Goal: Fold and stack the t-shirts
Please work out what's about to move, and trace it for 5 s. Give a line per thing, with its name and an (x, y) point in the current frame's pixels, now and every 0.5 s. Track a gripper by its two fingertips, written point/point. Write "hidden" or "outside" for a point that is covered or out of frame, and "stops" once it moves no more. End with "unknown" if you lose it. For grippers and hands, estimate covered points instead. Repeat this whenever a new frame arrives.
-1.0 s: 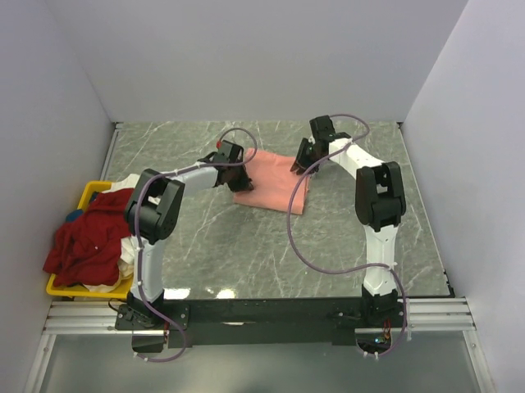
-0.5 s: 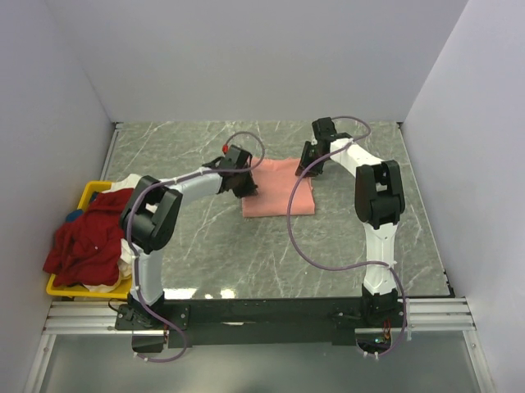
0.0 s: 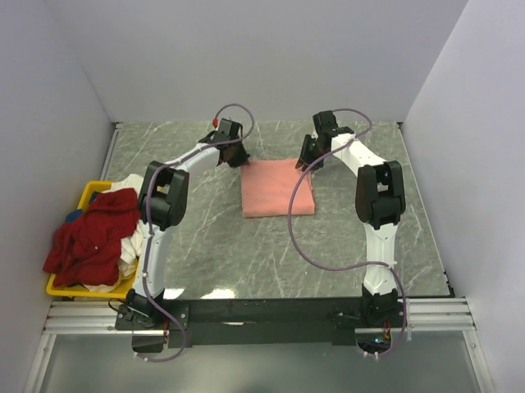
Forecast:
folded pink t-shirt: (277, 188) (276, 187) (276, 187) (280, 184) (304, 172) (345, 159) (365, 152) (372, 150) stops
robot's left gripper: (249, 163)/(249, 163) (246, 164)/(249, 162) (243, 137)/(247, 134) (228, 154)/(232, 152) (215, 168)/(219, 167) (214, 173)/(218, 172) (216, 173)/(220, 172) (218, 175)/(222, 174) (218, 174)/(223, 173) (211, 186)/(215, 185) (207, 203)/(211, 202)
robot's right gripper: (297, 167)/(302, 170) (299, 170)/(313, 174) (301, 180)/(311, 183) (306, 180)/(306, 180) (334, 163)/(334, 163) (371, 151)/(371, 151) (392, 144)/(392, 144) (395, 139)/(401, 140) (378, 139)/(398, 145) (303, 158)/(325, 162) (280, 197)/(303, 199)

